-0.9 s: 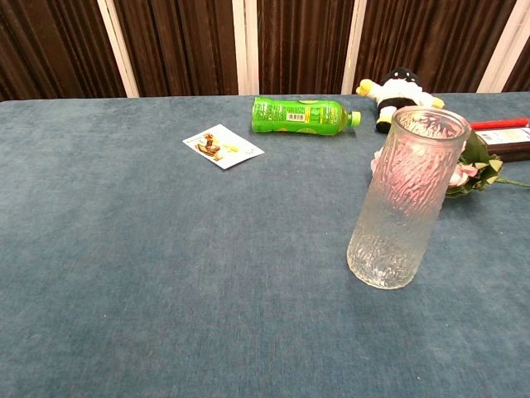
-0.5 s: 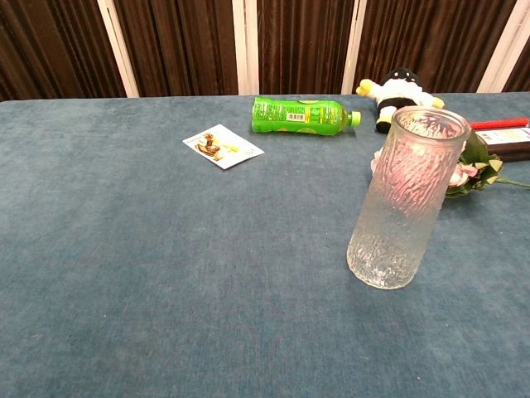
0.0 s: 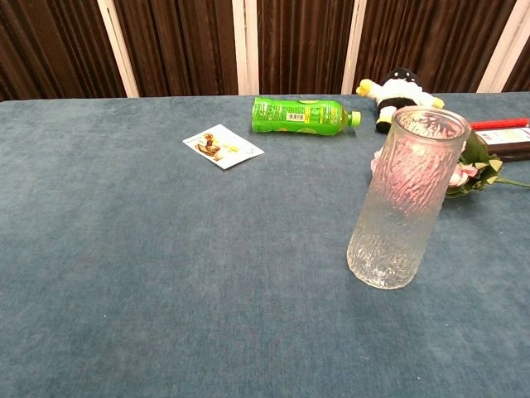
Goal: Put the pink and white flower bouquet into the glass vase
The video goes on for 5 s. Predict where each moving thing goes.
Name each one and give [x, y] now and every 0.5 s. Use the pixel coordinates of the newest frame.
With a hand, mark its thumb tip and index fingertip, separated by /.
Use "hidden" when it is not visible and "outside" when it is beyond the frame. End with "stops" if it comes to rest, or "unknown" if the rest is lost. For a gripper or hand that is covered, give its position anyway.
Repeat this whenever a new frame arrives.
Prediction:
pink and white flower bouquet: [439, 167] [439, 167] [439, 167] [439, 168] [438, 169] [441, 163] [450, 96] [448, 19] [439, 4] [436, 8] [469, 19]
right robot hand: outside outside [508, 200]/[479, 129] [447, 191]/[434, 134] [440, 188]/[425, 146] [434, 174]/[420, 142] [433, 102]/[428, 74] outside outside outside outside

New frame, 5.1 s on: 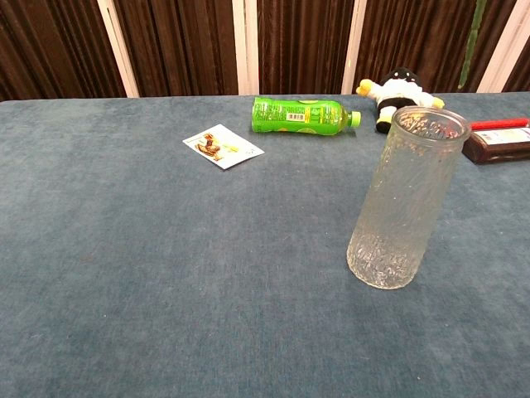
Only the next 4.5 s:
pink and white flower bouquet: [475, 21] [492, 29] [475, 21] [455, 21] [447, 12] [449, 33] [445, 57] [434, 75] stops
right robot hand: outside outside outside outside outside outside [507, 7]/[472, 17] [525, 7]/[502, 24] outside outside

